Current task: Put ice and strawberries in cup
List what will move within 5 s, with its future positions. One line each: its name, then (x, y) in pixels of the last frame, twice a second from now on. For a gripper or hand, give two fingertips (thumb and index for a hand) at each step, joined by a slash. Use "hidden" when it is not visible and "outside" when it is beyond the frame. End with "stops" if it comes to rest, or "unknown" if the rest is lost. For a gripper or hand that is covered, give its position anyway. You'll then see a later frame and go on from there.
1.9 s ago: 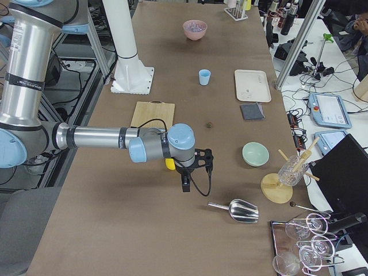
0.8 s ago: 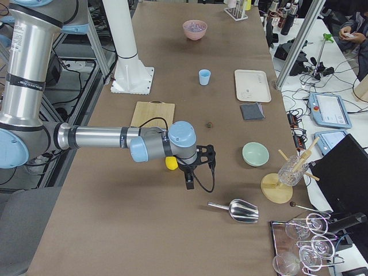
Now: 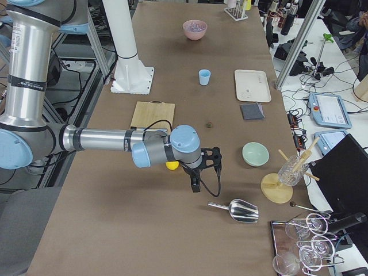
human hand on the left: (362, 19)/(360, 23) (362, 19)/(359, 23) (361, 19)/(358, 22) (360, 19)/(358, 22) (360, 19)/(357, 23) (360, 20)/(357, 23) (360, 19)/(357, 23) (360, 18)/(357, 21) (358, 19)/(354, 23) (355, 21)/(351, 25) (352, 23)/(348, 27)
human hand on the right: (365, 20)/(363, 22) (363, 23)/(361, 26) (362, 26)/(358, 29) (360, 29)/(356, 32) (359, 30)/(355, 33) (358, 32)/(354, 35) (358, 32)/(354, 35) (358, 31)/(354, 35) (357, 29)/(353, 32) (356, 27)/(352, 30) (355, 25)/(351, 29)
robot's left gripper: (212, 2)/(207, 6) (217, 4)/(212, 8) (208, 11)/(205, 16) (202, 17)/(199, 23) (200, 22)/(196, 28) (198, 26)/(194, 31) (198, 27)/(194, 32) (197, 28)/(193, 32) (196, 29)/(193, 33) stops

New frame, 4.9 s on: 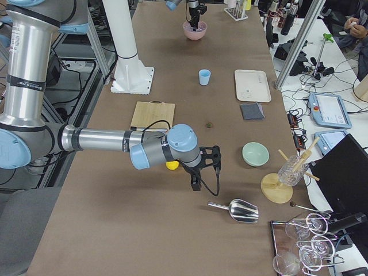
clear ice cube: (194, 30) (201, 31) (207, 32) (214, 33) (210, 47) (207, 62) hidden hidden hidden hidden hidden
human hand on the right: (355, 25)/(351, 28) (355, 27)/(351, 30) (354, 29)/(350, 32) (354, 32)/(350, 34) (355, 31)/(351, 34) (356, 31)/(352, 34) (358, 28)/(354, 31) (360, 21)/(356, 25) (362, 15)/(359, 18) (363, 14)/(361, 17) (364, 14)/(362, 17)
robot's left gripper: (195, 31)/(193, 33) (197, 31)/(195, 32) (208, 26)/(206, 27) (214, 35)/(213, 36) (212, 53)/(212, 54) (208, 66)/(208, 68) (205, 71)/(205, 73) (205, 70)/(205, 73) (205, 58)/(205, 61) (205, 39)/(203, 45) (206, 24)/(203, 30)

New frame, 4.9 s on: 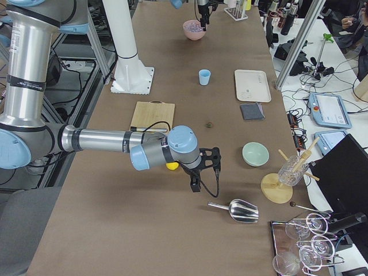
human hand on the left: (350, 21)/(348, 25) (350, 21)/(348, 25) (350, 21)/(348, 25) (350, 22)/(349, 25) (351, 22)/(349, 25) (351, 22)/(349, 26) (350, 22)/(349, 26) (349, 23)/(348, 27) (343, 22)/(341, 26) (326, 19)/(324, 21) (310, 15)/(308, 17)
human hand on the right: (364, 14)/(362, 17) (364, 14)/(362, 17) (365, 13)/(362, 17) (365, 14)/(363, 18) (365, 15)/(363, 18) (365, 15)/(362, 19) (364, 15)/(361, 19) (365, 17)/(363, 21) (365, 20)/(363, 24) (363, 22)/(360, 26) (360, 24)/(357, 27)
robot's left gripper: (207, 26)/(204, 33) (204, 20)/(200, 27) (201, 25)/(197, 31) (198, 28)/(194, 35) (195, 27)/(192, 33) (194, 26)/(191, 33) (195, 28)/(191, 33) (194, 28)/(191, 34) (194, 29)/(191, 34) stops

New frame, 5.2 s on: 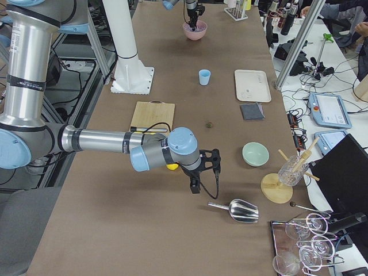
clear ice cube: (193, 30) (201, 30) (208, 31) (209, 44) (207, 60) hidden hidden hidden hidden hidden hidden
human hand on the left: (304, 14)/(301, 15) (329, 12)/(327, 14) (354, 10)/(352, 13) (359, 11)/(357, 15) (360, 13)/(357, 17) (354, 25)/(351, 28) (345, 42)/(342, 43) outside outside outside (347, 34)/(342, 36)
robot's left gripper: (194, 31)/(192, 33) (200, 29)/(199, 31) (208, 32)/(207, 33) (208, 48)/(208, 50) (207, 64)/(207, 65) (204, 70)/(204, 71) (204, 70)/(204, 72) (205, 61)/(205, 65) (207, 42)/(205, 46) (207, 23)/(203, 28) (202, 17)/(198, 22)

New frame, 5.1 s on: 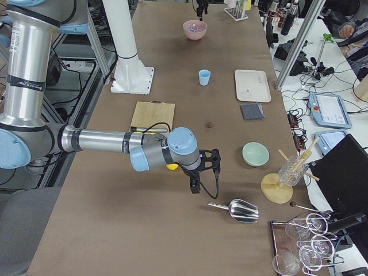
human hand on the left: (347, 34)/(342, 36) (317, 32)/(313, 36) (314, 33)/(310, 36) (314, 33)/(310, 37) (314, 34)/(310, 38) (313, 35)/(309, 40) (312, 37)/(309, 42) stops
robot's left gripper: (202, 17)/(197, 23) (201, 21)/(196, 26) (198, 24)/(193, 29) (197, 25)/(191, 29) (196, 27)/(189, 32) (194, 29)/(190, 32) (194, 29)/(189, 32) (193, 29)/(189, 32) (192, 30)/(190, 32) (192, 30)/(190, 31) (199, 25)/(197, 26)

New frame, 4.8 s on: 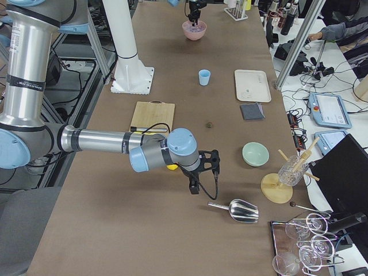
clear ice cube: (195, 26) (199, 34) (204, 43) (208, 51) (208, 57) (207, 63) (206, 68) hidden hidden hidden hidden
human hand on the left: (311, 39)/(308, 40) (311, 39)/(308, 40) (311, 39)/(308, 40) (311, 39)/(308, 40) (311, 38)/(308, 40) (312, 37)/(308, 39) (312, 37)/(308, 39) (312, 38)/(309, 40) (315, 36)/(312, 39) (320, 33)/(316, 36) (327, 30)/(322, 31)
robot's left gripper: (195, 27)/(192, 29) (206, 24)/(203, 25) (211, 32)/(209, 33) (208, 54)/(207, 54) (206, 66)/(206, 67) (205, 68)/(205, 69) (207, 69)/(207, 70) (206, 69)/(206, 70) (207, 53)/(207, 57) (211, 30)/(208, 35) (213, 7)/(208, 12)

